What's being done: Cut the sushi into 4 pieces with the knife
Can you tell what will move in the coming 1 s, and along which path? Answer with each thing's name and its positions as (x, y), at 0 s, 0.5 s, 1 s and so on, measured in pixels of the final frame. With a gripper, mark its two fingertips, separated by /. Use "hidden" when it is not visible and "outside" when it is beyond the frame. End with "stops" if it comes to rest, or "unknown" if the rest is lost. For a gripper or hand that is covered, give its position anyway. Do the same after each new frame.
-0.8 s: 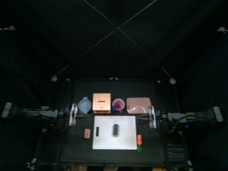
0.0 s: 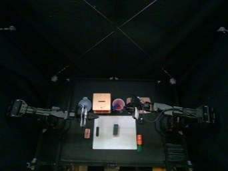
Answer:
right gripper: (124, 109)/(124, 107) (118, 111)/(120, 103) (116, 112)/(117, 103)

